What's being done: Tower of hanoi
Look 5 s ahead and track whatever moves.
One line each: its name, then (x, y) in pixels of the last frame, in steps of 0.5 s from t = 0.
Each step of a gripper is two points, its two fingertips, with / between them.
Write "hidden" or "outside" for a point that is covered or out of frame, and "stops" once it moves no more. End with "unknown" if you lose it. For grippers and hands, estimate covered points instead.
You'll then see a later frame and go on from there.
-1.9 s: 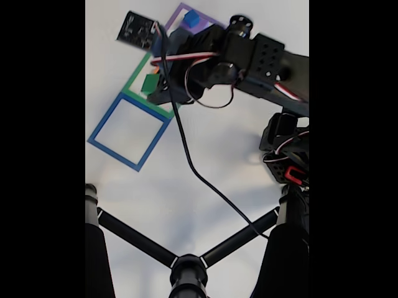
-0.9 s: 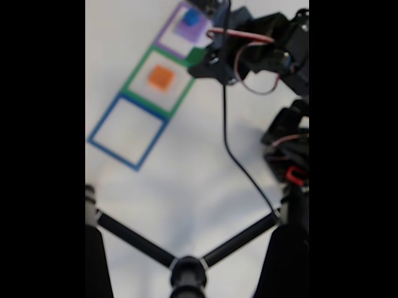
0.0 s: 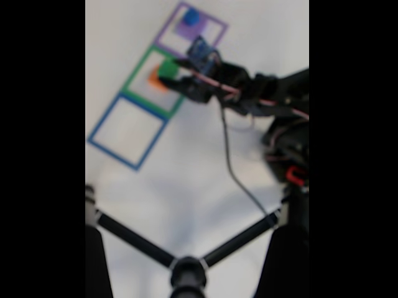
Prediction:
green block: (169, 70) (163, 73) stops
black robot gripper: (159, 78)/(174, 60) (153, 80)/(166, 64) (151, 81)/(165, 64) (149, 80)/(163, 61) (148, 70)/(163, 51) (171, 48)/(180, 37) (218, 21)/(223, 7) (232, 16)/(238, 0) (201, 32)/(221, 17) (183, 37)/(213, 18) (180, 38)/(208, 19)

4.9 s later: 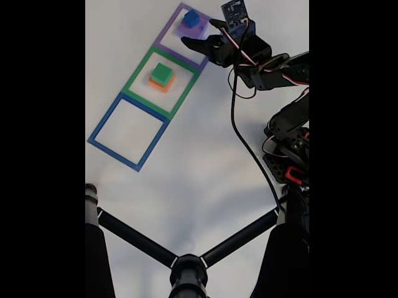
small blue block: (192, 19) (192, 19) (192, 19) (192, 19) (191, 19) (191, 19) (190, 18) (188, 19) (196, 30) (183, 42) (170, 55)
black robot gripper: (181, 39)/(210, 21) (177, 33)/(205, 16) (175, 29)/(202, 12) (174, 23)/(198, 9) (175, 22)/(195, 10) (177, 21)/(195, 11) (180, 19)/(194, 11) (179, 23)/(193, 11) (188, 38)/(200, 21) (174, 49)/(186, 33) (161, 61)/(172, 46)

